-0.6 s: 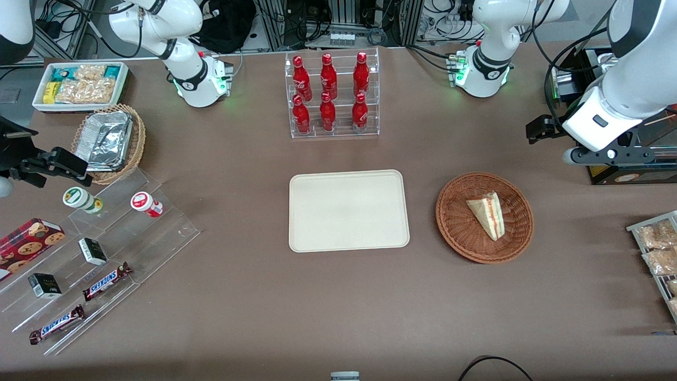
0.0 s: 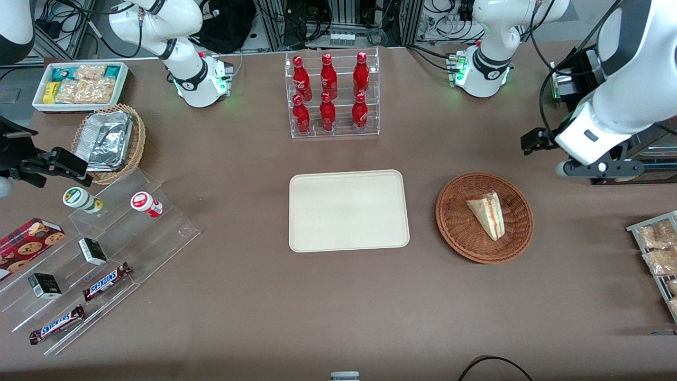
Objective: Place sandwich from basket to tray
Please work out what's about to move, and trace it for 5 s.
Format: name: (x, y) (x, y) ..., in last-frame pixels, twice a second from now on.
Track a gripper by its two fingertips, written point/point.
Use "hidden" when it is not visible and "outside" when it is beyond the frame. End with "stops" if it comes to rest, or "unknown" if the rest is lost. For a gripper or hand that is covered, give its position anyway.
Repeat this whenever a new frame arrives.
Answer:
wedge sandwich: (488, 215) (488, 215) (488, 215) (488, 215) (488, 215) (487, 215) (484, 218) (436, 217) (383, 214) (356, 209) (354, 208)
gripper: (527, 151)/(569, 150) (502, 178)/(538, 178) (486, 193)/(518, 191) (483, 205)/(508, 192) (479, 207)/(500, 193) (484, 204)/(492, 199) (489, 203)/(495, 200) (435, 198)/(439, 197) (382, 197)/(387, 196) (352, 193)/(357, 192) (348, 194)/(356, 192)

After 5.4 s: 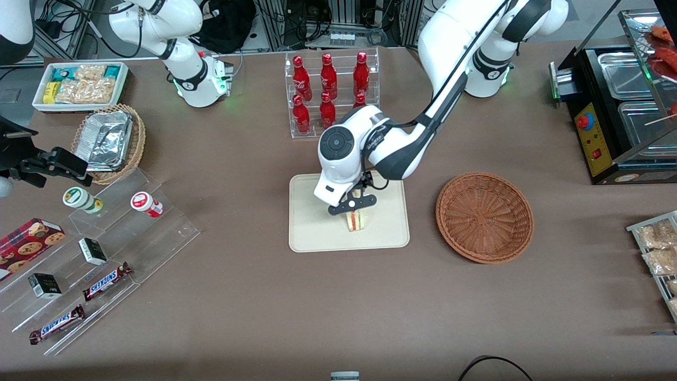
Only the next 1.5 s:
gripper: (336, 197)/(361, 190) (367, 198)/(397, 187) (418, 210)/(450, 200) (459, 198)/(494, 190)

